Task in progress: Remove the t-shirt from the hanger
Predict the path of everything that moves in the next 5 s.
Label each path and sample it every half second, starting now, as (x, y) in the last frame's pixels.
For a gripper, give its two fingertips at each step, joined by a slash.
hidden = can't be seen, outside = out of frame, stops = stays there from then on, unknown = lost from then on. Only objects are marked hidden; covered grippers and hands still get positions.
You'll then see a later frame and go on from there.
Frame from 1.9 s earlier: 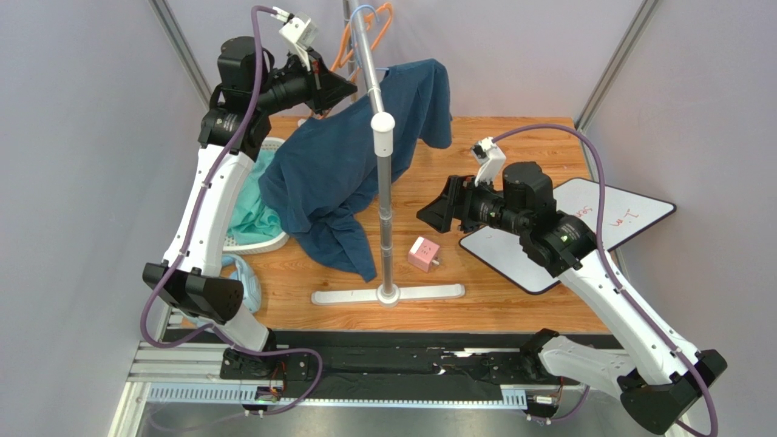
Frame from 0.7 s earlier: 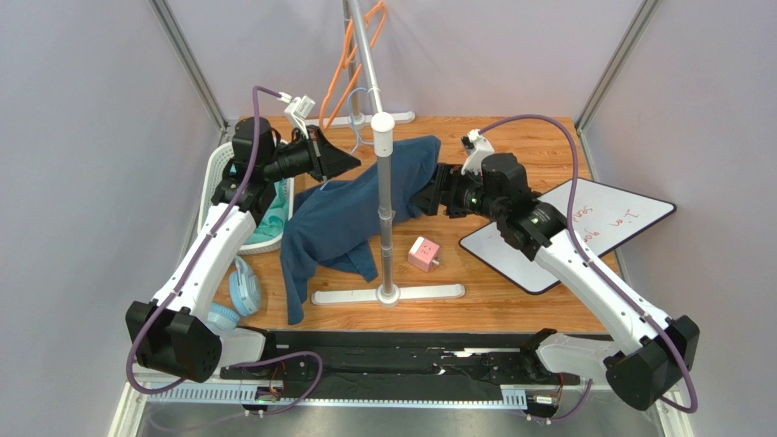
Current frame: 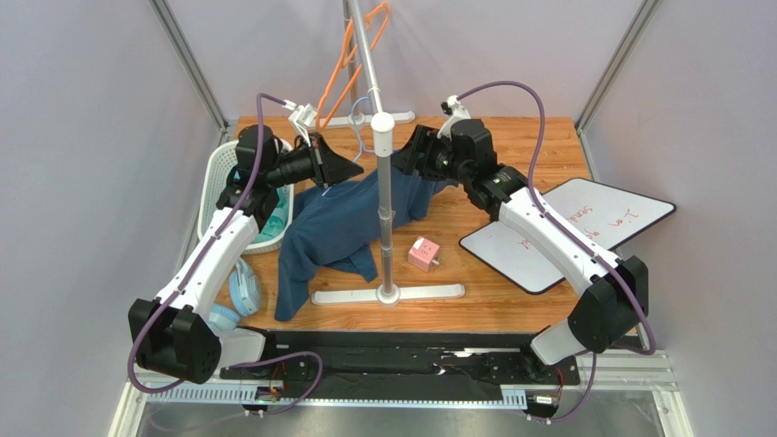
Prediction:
dark blue t-shirt: (350, 225) (350, 226) (350, 227) (353, 225) (359, 220) (361, 219) (359, 222) (359, 221) (363, 216) stops
robot's left gripper: (363, 169)/(363, 169) (366, 174)/(366, 174) (369, 178)/(369, 178) stops
robot's right gripper: (392, 159)/(413, 162) (384, 155)/(406, 160) (392, 155)/(407, 159) (393, 159)/(400, 161) (435, 152)/(435, 152) (457, 154)/(458, 154) (408, 163)/(427, 164) (416, 159)/(424, 160) (432, 152)/(432, 152) (449, 148)/(449, 148) (450, 146)/(450, 146)

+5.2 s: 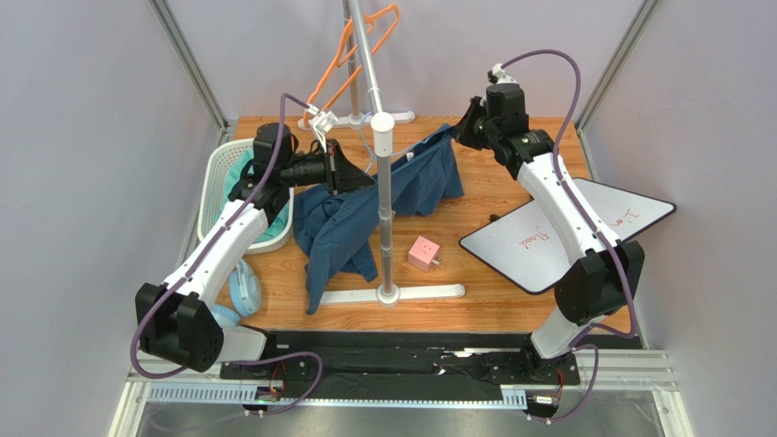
dark blue t-shirt: (369, 211) (362, 222) (361, 232) stops
light blue wire hanger: (378, 166) (382, 152) (373, 155) (371, 155) (372, 154) (376, 147) (388, 135) (394, 143) (393, 156) (380, 156) (354, 115)
robot's left gripper: (374, 181)/(374, 181) (378, 184)/(378, 184) (376, 188)/(376, 188) (375, 187)/(375, 187) (374, 189)/(374, 189) (372, 186)/(372, 186) (360, 176)/(368, 179) (367, 175)/(375, 180) (374, 182)/(374, 182) (368, 183)/(368, 183) (338, 144)/(338, 144)
robot's right gripper: (458, 131)/(458, 131) (464, 144)/(464, 144) (436, 161)/(454, 166) (387, 136)/(405, 141) (361, 149)/(367, 152) (361, 145)/(361, 145) (390, 111)/(390, 111) (397, 116)/(397, 116) (398, 120)/(398, 121) (438, 128)/(440, 159) (524, 146)/(532, 172)

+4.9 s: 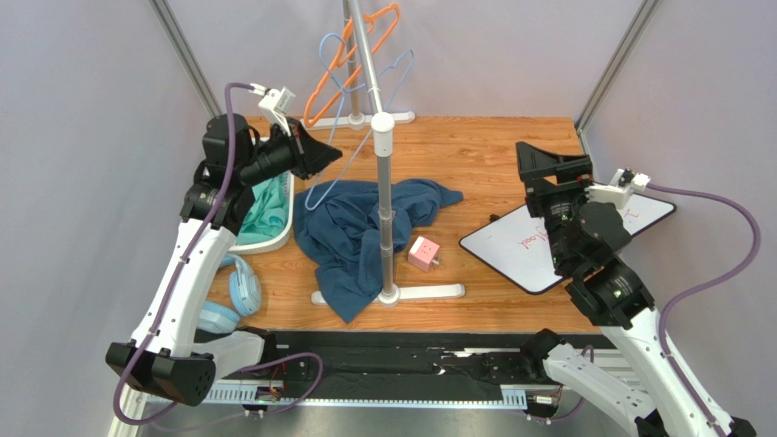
light blue wire hanger: (353, 120) (358, 76) (367, 78) (354, 71) (358, 70) (354, 74) (353, 72) stops
robot's left gripper: (341, 152)/(341, 152) (344, 104)/(344, 104) (356, 99)/(356, 99) (325, 104)/(342, 106) (297, 208)/(316, 212) (344, 251)/(360, 254) (362, 249)/(368, 249) (323, 196)/(323, 196) (321, 195)/(324, 194) (312, 226)/(334, 221) (338, 244)/(362, 236)
robot's right gripper: (518, 143)/(526, 170) (529, 154)/(542, 180) (540, 159)/(554, 185) (541, 161)/(555, 187) (508, 169)/(529, 192) (499, 173)/(524, 192) (501, 173)/(525, 192) (503, 174)/(527, 192) (502, 174)/(527, 193) (495, 178)/(520, 196) (493, 181)/(519, 199)

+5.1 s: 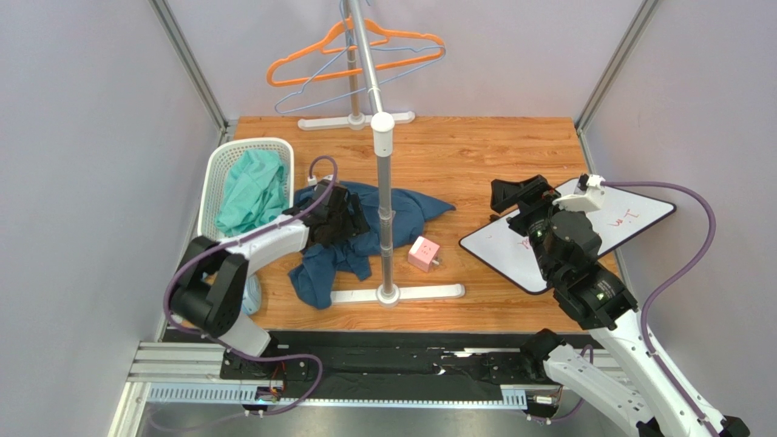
dark blue t-shirt: (353, 232) (352, 232) (310, 231) (239, 178) (215, 134) (222, 147) (245, 179) (230, 188) (240, 188) (258, 193) (253, 196)
robot's left gripper: (343, 237)/(367, 228) (349, 233)/(349, 233) (290, 199)/(290, 199) (204, 121)/(204, 121) (163, 58)/(163, 58) (185, 87)/(185, 87) (239, 154)/(239, 154) (172, 158)/(172, 158) (233, 148)/(233, 148) (255, 169)/(255, 169) (237, 182)/(237, 182)
robot's right gripper: (495, 181)/(520, 199) (496, 182)/(521, 199) (495, 182)/(520, 199) (494, 183)/(520, 199) (493, 182)/(519, 198) (489, 182)/(516, 198) (481, 184)/(508, 199) (478, 185)/(505, 200) (478, 185)/(504, 201) stops

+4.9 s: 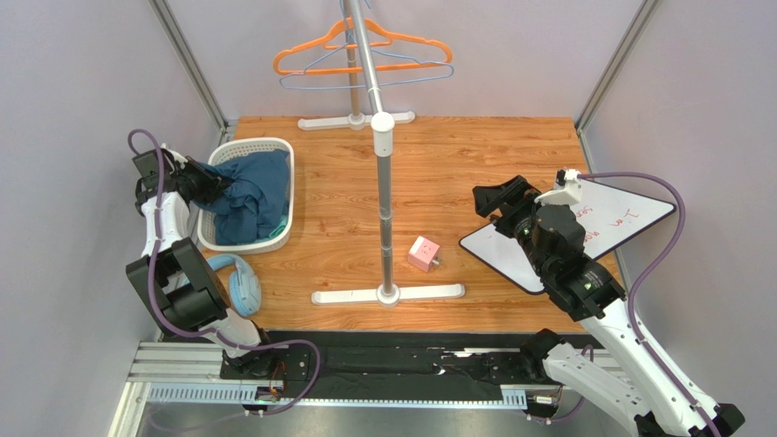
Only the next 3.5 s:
robot's left gripper: (233, 182)/(233, 182) (275, 195)/(275, 195) (261, 197)/(267, 189) (233, 180)/(250, 164) (312, 171)/(334, 169) (312, 222)/(330, 231) (342, 277)/(348, 289) (355, 293)/(357, 304)
robot's right gripper: (476, 188)/(501, 204) (471, 192)/(495, 207) (473, 192)/(497, 208) (467, 193)/(492, 209) (459, 202)/(486, 212) (450, 260)/(472, 247) (449, 307)/(459, 289) (437, 312)/(446, 302)

